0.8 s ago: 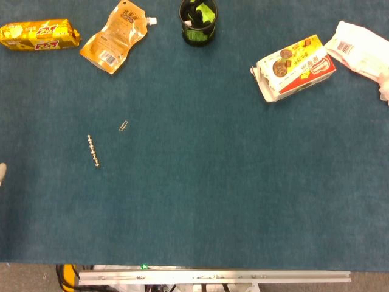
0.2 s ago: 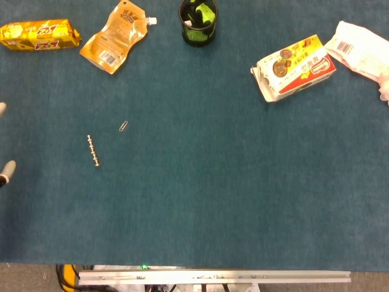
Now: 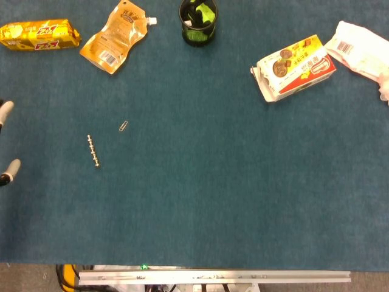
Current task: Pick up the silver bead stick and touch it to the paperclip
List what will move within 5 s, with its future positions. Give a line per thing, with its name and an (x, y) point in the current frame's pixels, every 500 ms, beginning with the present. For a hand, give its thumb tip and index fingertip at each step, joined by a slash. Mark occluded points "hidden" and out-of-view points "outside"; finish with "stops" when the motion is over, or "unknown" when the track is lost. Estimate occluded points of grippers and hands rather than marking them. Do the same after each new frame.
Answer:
left robot hand: (18, 161)/(11, 103) (25, 155)/(22, 99) (53, 150)/(67, 108) (73, 146)/(88, 123) (79, 147)/(91, 132) (83, 146)/(92, 135) (84, 145)/(92, 135) (85, 143)/(92, 135) (86, 143)/(92, 136) (86, 143)/(92, 138) (86, 145)/(92, 139)

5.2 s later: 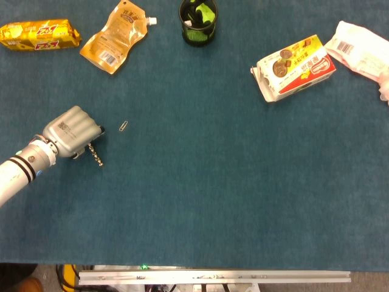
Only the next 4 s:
silver bead stick: (94, 151) (94, 153) (93, 155) (93, 157) (95, 153) (102, 136) (108, 120) (109, 123) (106, 124)
left robot hand: (86, 146)/(92, 141) (87, 147)/(92, 142) (88, 149)/(93, 144) (88, 151)/(93, 145) (89, 149)/(94, 143) (92, 136)/(95, 130) (96, 125)/(99, 118) (97, 128)/(100, 120) (94, 129)/(97, 122)

